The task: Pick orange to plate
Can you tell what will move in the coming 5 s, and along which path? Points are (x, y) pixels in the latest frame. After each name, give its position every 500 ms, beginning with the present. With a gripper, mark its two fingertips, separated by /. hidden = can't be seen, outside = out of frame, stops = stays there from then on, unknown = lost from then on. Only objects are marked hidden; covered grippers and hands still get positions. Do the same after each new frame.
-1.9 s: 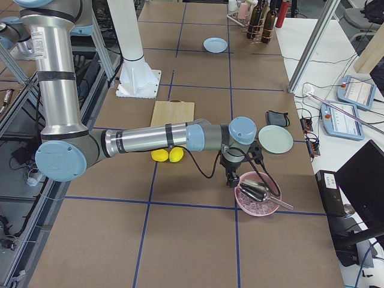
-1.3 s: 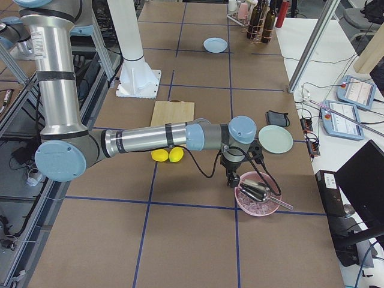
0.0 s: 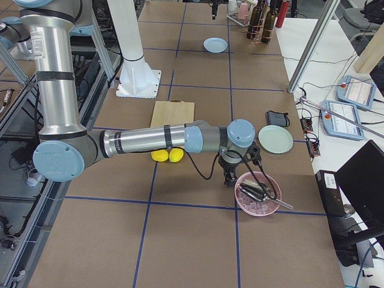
light blue plate: (215, 45) (215, 45) (215, 45) (215, 46) (215, 48) (214, 54) (215, 65) (215, 76) (213, 83) stops
robot's left gripper: (215, 17)/(213, 21) (214, 33)/(214, 38) (213, 38)/(213, 43) (212, 41)/(212, 44) (213, 42)/(213, 43) (215, 44)/(215, 45) (215, 57)/(215, 57) (211, 71)/(211, 71) (209, 77)/(210, 77) (209, 75)/(210, 76) (209, 69)/(210, 71)
robot's right gripper: (221, 163)/(226, 182) (220, 162)/(226, 181) (220, 161)/(226, 181) (220, 160)/(226, 180) (220, 160)/(226, 180) (220, 160)/(226, 179) (217, 164)/(224, 183) (216, 165)/(223, 184) (216, 164)/(223, 183) (219, 152)/(224, 170) (224, 130)/(224, 146)

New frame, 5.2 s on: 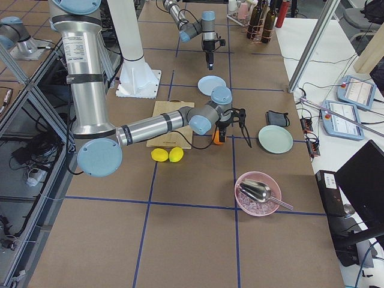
orange: (219, 137) (219, 137) (219, 137) (219, 137) (219, 137) (221, 132) (223, 123) (220, 100) (215, 83) stops
robot's left gripper: (208, 69)/(210, 71) (208, 69)/(210, 71) (209, 69)/(211, 71) (209, 68)/(211, 71) (209, 68)/(211, 71) (209, 68)/(211, 70) (209, 65)/(210, 66) (208, 50)/(209, 49) (206, 40)/(208, 39) stops
robot's right gripper: (224, 125)/(223, 141) (221, 123)/(219, 137) (219, 125)/(218, 139) (219, 129)/(218, 142) (219, 131)/(217, 143) (219, 132)/(218, 144) (221, 125)/(220, 136) (220, 92)/(217, 101) (215, 79)/(213, 88) stops

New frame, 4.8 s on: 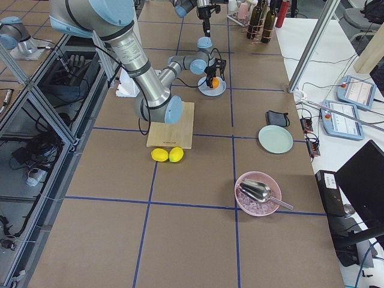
robot's left gripper: (207, 40)/(208, 39) (207, 40)/(208, 39) (213, 36)/(212, 39) (217, 18)/(213, 22) outside outside outside outside outside outside outside
robot's right gripper: (214, 79)/(212, 88) (214, 76)/(211, 87) (219, 84)/(215, 97) (229, 131)/(230, 147) (228, 171)/(233, 191) (221, 185)/(226, 207) (221, 182)/(227, 203) (220, 175)/(226, 194) (222, 171)/(228, 190) (218, 167)/(223, 187) (217, 169)/(222, 190)

